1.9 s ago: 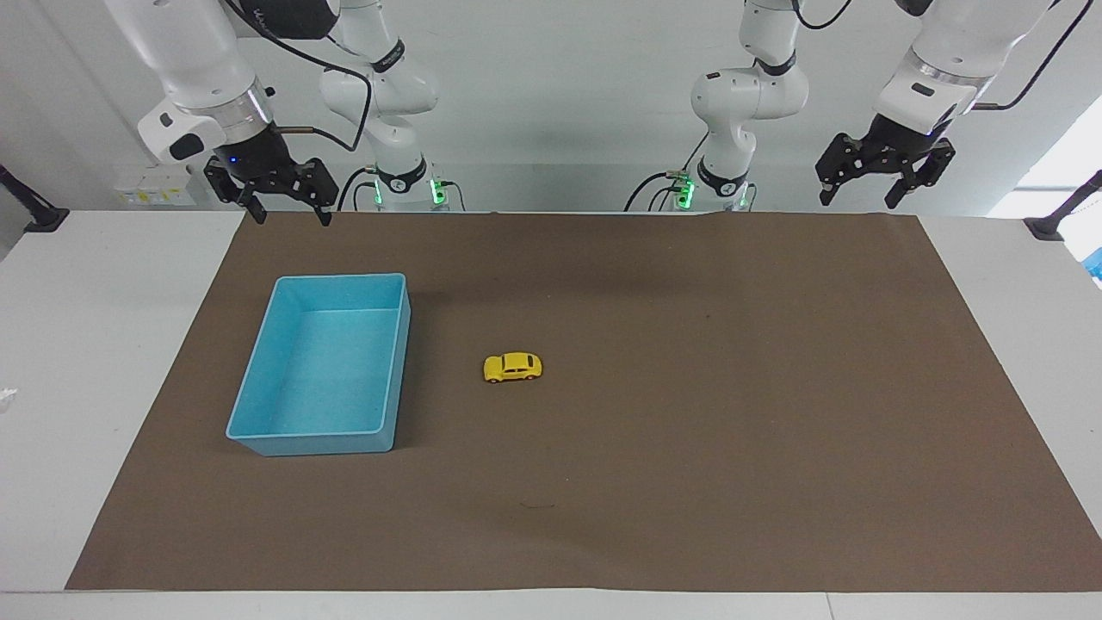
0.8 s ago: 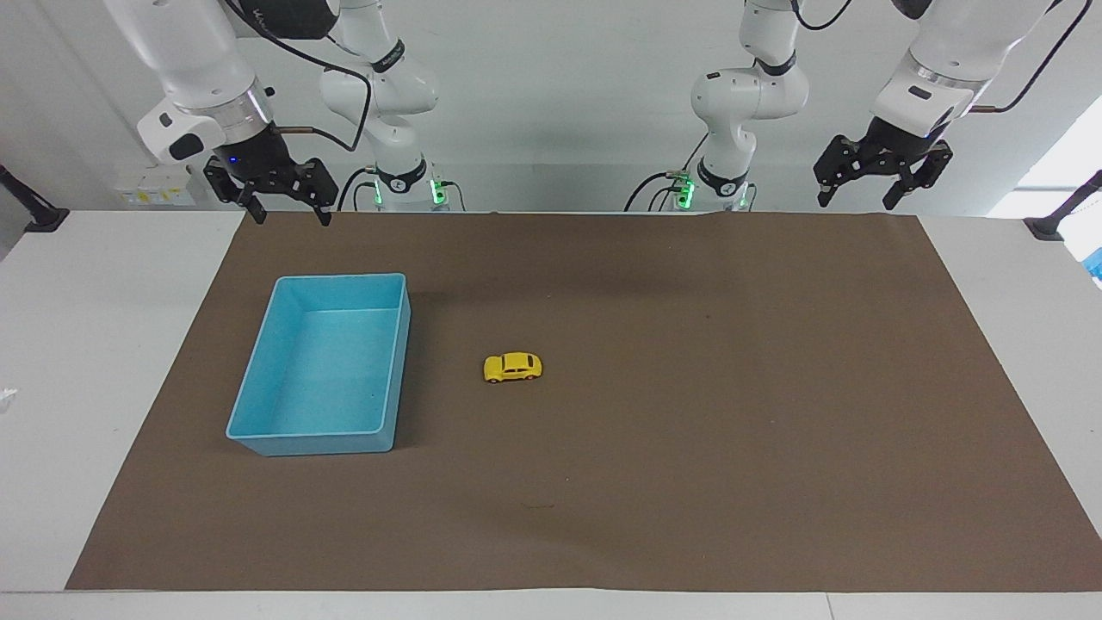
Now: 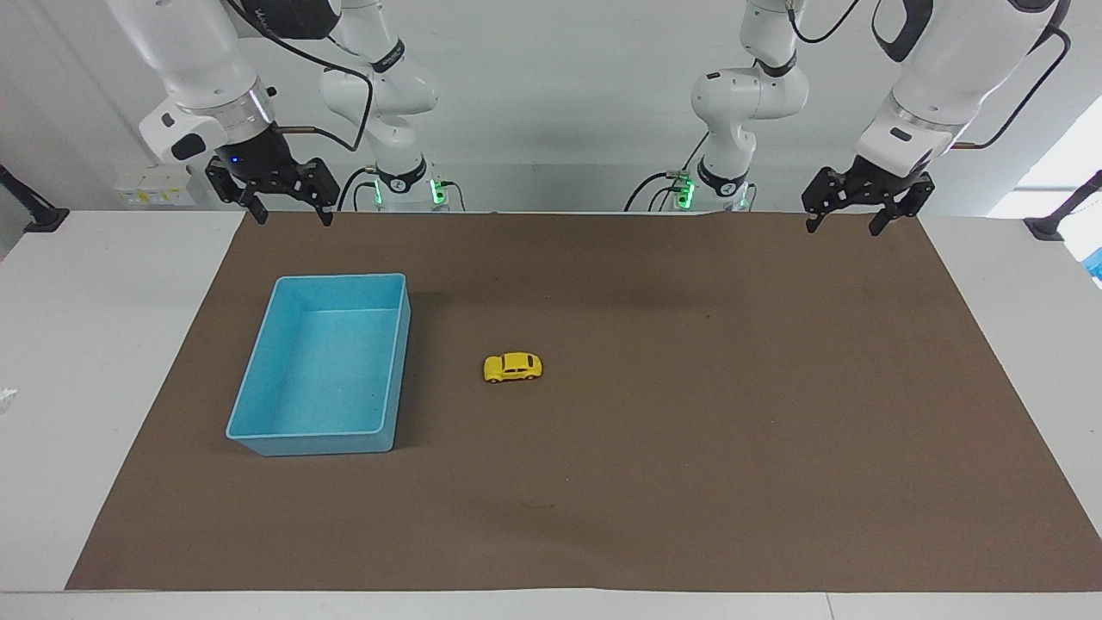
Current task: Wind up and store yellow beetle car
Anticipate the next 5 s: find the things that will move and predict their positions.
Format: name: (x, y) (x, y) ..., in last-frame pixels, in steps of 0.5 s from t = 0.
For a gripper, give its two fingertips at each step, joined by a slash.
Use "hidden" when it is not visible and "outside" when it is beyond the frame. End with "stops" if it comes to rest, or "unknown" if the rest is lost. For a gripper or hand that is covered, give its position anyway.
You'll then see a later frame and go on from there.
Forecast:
robot's left gripper: (814, 228)/(873, 230) (799, 248)/(855, 246) (783, 264)/(829, 248) (766, 279)/(792, 249) (749, 301)/(752, 262) (708, 324)/(702, 282) (664, 342)/(655, 300) (609, 359)/(602, 316) (570, 358)/(563, 316) (536, 376)/(530, 336) (524, 379)/(518, 340)

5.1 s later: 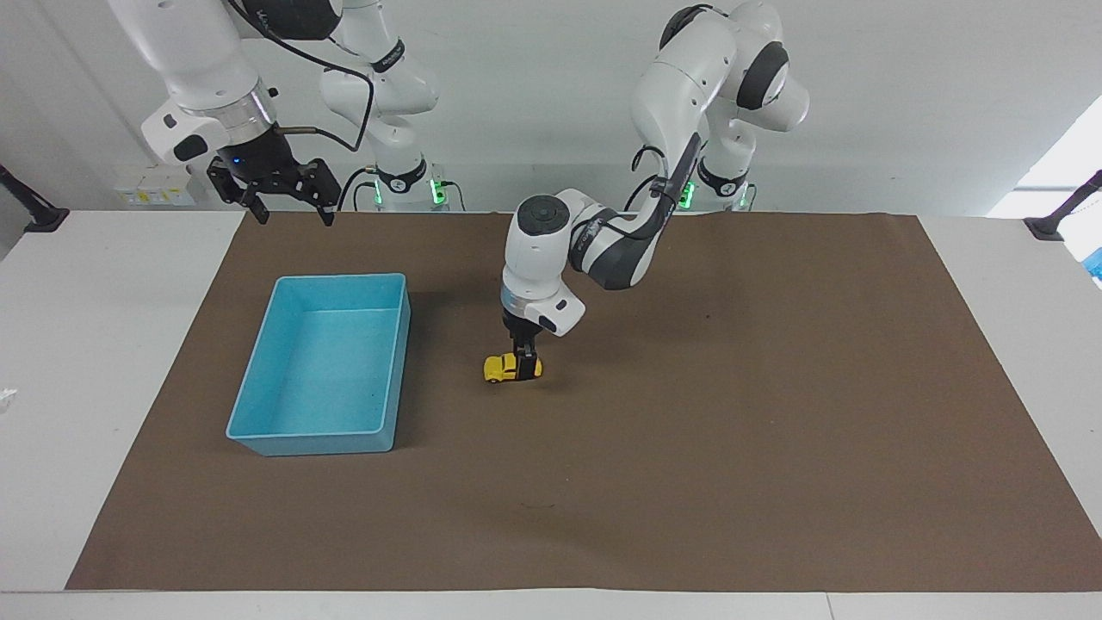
yellow beetle toy car: (513, 367) (513, 367) (513, 367) (514, 369) (529, 369) (577, 370) (611, 372) (598, 372) (460, 370) (432, 370) (432, 370)
robot's left gripper: (521, 379)/(515, 340) (520, 381)/(514, 342) (520, 383)/(514, 345) (517, 374)/(515, 358) (533, 374)/(531, 358) (583, 377)/(580, 360) (625, 381)/(621, 364) (638, 400)/(629, 359) (646, 383)/(637, 341) (665, 388)/(657, 346) (695, 381)/(691, 339)

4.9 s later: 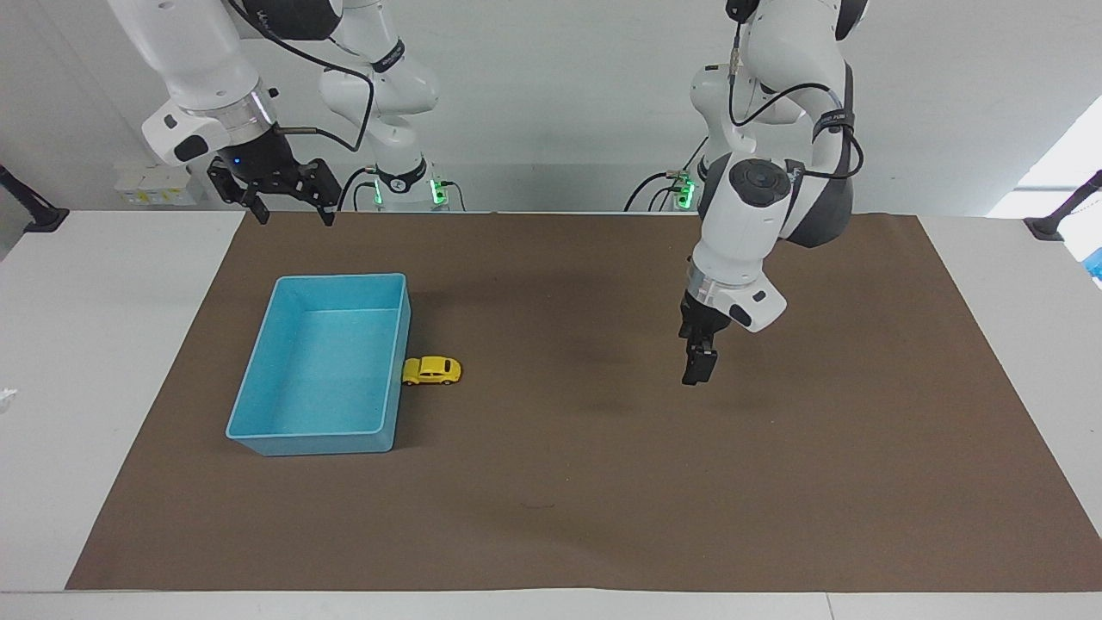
yellow beetle toy car: (432, 370) (432, 370) (432, 370) (432, 370) (432, 370) (432, 370) (435, 370) (443, 369) (424, 338) (371, 329) (332, 325)
robot's left gripper: (690, 382)/(686, 340) (729, 368)/(734, 327) (751, 358)/(771, 323) (780, 331)/(821, 310) (792, 307)/(846, 302) (817, 263)/(877, 265) (833, 226)/(896, 229) (836, 216)/(900, 219) stops
robot's right gripper: (268, 219)/(328, 221) (274, 220)/(335, 220) (320, 249)/(380, 234) (377, 315)/(426, 287) (407, 371)/(440, 335) (427, 384)/(447, 349) (433, 382)/(443, 363) (445, 383)/(455, 364) (429, 347)/(443, 327) (357, 339)/(379, 322) (317, 332)/(345, 322)

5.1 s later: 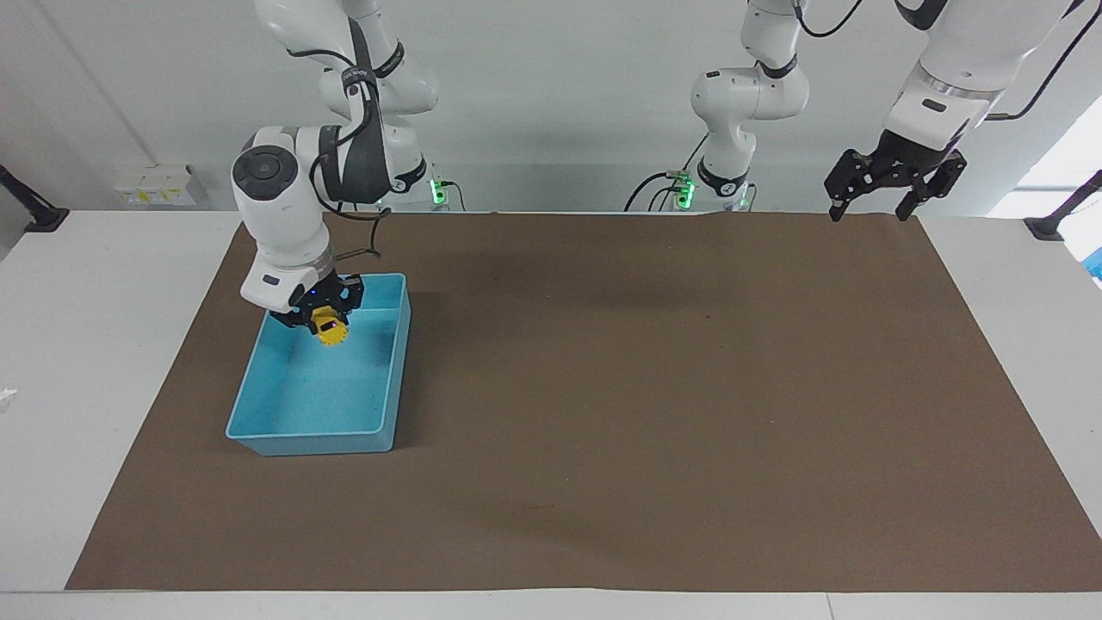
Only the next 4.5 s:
yellow beetle toy car: (327, 324) (329, 320) (336, 335) (336, 347) (339, 329) stops
robot's right gripper: (315, 330)/(343, 321) (318, 320)/(346, 318) (324, 333)/(350, 335) (319, 350)/(350, 352) (309, 344)/(356, 349) (301, 323)/(352, 326) (277, 301)/(332, 304) (266, 239)/(323, 240) (253, 226)/(312, 228) (248, 233)/(308, 235)

